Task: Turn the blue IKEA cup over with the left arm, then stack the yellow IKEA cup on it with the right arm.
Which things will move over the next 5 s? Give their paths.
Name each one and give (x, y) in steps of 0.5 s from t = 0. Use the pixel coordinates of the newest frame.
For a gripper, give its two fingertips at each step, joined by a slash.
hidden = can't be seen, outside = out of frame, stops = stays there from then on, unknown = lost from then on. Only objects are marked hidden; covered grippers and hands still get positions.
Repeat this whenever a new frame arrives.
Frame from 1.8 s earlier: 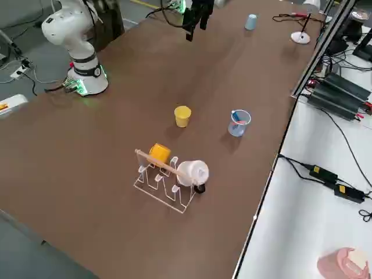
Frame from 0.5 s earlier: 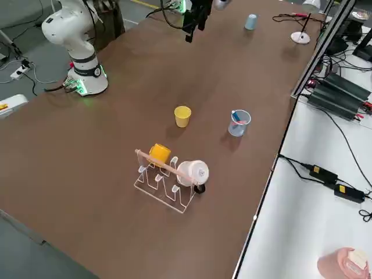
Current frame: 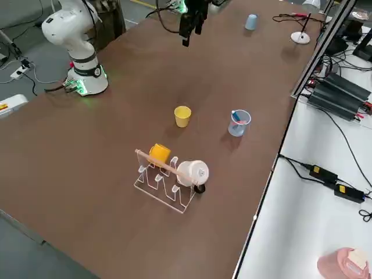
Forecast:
light blue plastic cup: (251, 22) (251, 22) (251, 22) (251, 22) (251, 22) (252, 21) (258, 14) (264, 7) (267, 3) hidden hidden
yellow plastic cup: (183, 116) (183, 116) (183, 116) (183, 116) (183, 116) (183, 116) (183, 117) (183, 117) (184, 117) (185, 118) (193, 107)
robot's left gripper: outside outside (253, 8)/(262, 14) (250, 15)/(260, 21) (247, 20)/(256, 25) (246, 23)/(255, 28) (250, 24)/(257, 27) (260, 9)/(267, 12) outside/(272, 2) outside outside/(270, 1)
robot's right gripper: (186, 44)/(198, 33) (174, 69)/(186, 58) (175, 94)/(187, 83) (174, 111)/(185, 100) (174, 118)/(183, 108) (176, 122)/(184, 111) (177, 123)/(185, 112) (178, 126)/(185, 114) (179, 126)/(184, 118) (181, 123)/(182, 122) (185, 116)/(185, 116)

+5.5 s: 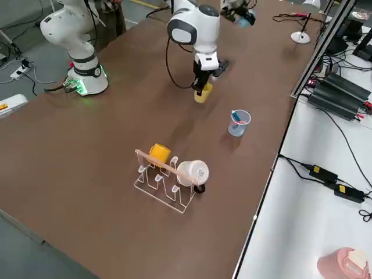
light blue plastic cup: (245, 19) (234, 32) (225, 41) (221, 47) (217, 53) hidden hidden (217, 57) stops
yellow plastic cup: (203, 92) (205, 89) (209, 86) (210, 85) (210, 85) (211, 85) (217, 78) (226, 65) (228, 55) (225, 46) (223, 41)
robot's left gripper: (246, 20)/(252, 24) (234, 32)/(239, 38) (227, 42)/(230, 47) (221, 48)/(224, 53) (219, 50)/(223, 55) (218, 49)/(222, 55) (220, 41)/(225, 46) (231, 26)/(236, 31) (247, 9)/(256, 8) outside outside
robot's right gripper: (199, 95)/(200, 94) (201, 92)/(201, 91) (204, 89)/(205, 88) (205, 88)/(206, 88) (206, 88)/(206, 87) (206, 88)/(206, 87) (210, 85)/(211, 84) (225, 67)/(225, 67) (224, 57)/(224, 56) (220, 47)/(220, 47) (217, 44)/(218, 43)

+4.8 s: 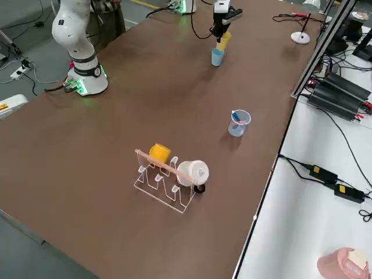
yellow plastic cup: (223, 41) (222, 43) (221, 45) (220, 47) (219, 49) (218, 52) (218, 54) hidden hidden hidden (218, 54)
robot's right gripper: (219, 42)/(219, 42) (215, 46)/(216, 46) (215, 45)/(215, 44) (216, 47)/(216, 47) (213, 49)/(221, 45) (219, 52)/(230, 47) (227, 77)/(237, 69) (220, 98)/(229, 88) (203, 72)/(216, 62) (181, 51)/(198, 40) (181, 39)/(196, 29)

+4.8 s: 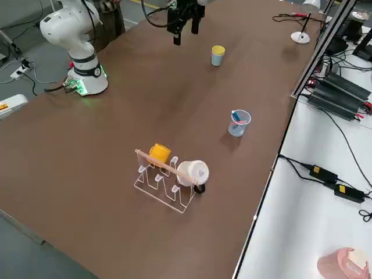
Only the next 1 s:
robot's right gripper: (178, 43)/(194, 33) (182, 34)/(197, 24) (183, 36)/(197, 25)

